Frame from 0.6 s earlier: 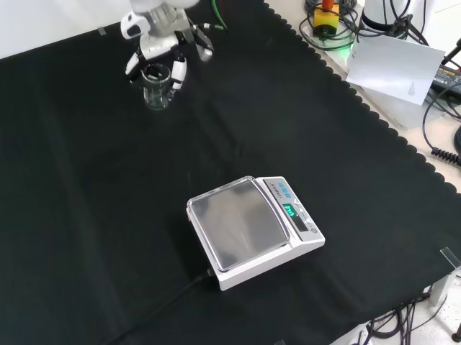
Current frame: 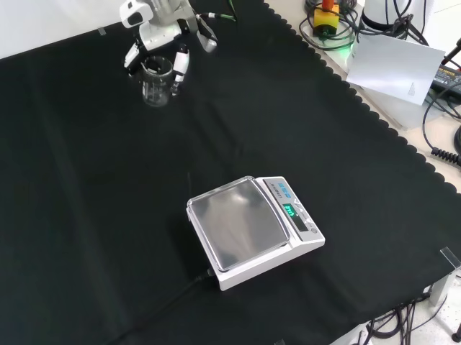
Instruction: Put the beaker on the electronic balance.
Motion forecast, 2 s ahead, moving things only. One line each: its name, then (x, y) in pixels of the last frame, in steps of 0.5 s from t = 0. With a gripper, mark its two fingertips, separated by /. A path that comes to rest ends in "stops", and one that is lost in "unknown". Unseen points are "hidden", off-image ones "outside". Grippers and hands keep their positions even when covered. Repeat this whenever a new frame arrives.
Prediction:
clear glass beaker: (156, 81) (174, 118) (193, 144) (212, 170) (230, 196)
robot gripper: (138, 78)/(174, 91) (155, 117)/(197, 127) (174, 147)/(216, 149) (193, 177)/(235, 172) (212, 206)/(254, 195)

